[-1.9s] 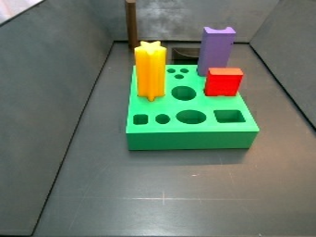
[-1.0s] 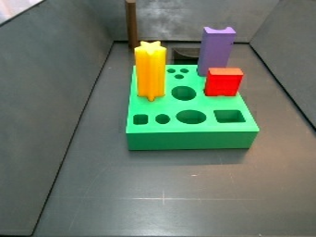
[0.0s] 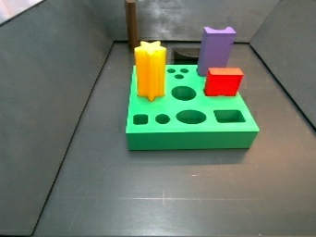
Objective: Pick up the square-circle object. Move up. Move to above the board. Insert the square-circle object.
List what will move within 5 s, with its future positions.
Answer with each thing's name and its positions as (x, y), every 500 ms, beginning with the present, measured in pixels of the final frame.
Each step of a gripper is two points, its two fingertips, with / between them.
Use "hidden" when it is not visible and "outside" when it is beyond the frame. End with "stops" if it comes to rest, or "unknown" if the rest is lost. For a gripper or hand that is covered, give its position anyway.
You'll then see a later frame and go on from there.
brown square-circle peg: (132, 25) (132, 25) (132, 25) (132, 25) (132, 25) (132, 25) (132, 25) (132, 26) (130, 18) (127, 9) (125, 0)
gripper: (142, 0)/outside outside outside (136, 1)/outside (134, 10)/(129, 3) (134, 17)/(128, 10) (132, 19)/(129, 15) (131, 18)/(129, 14) (131, 18)/(129, 15) (129, 1)/outside outside

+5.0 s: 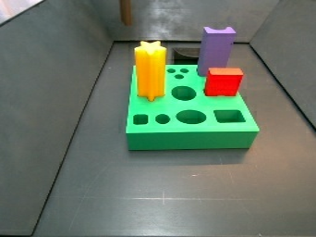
brown square-circle peg: (125, 0) (123, 0) hidden hidden hidden (132, 0) (146, 0) (150, 0) (159, 30) (147, 64) (151, 71)
gripper: outside outside outside outside outside outside outside outside (177, 13)/(148, 12) (163, 54)/(136, 55) (168, 63)/(142, 63)

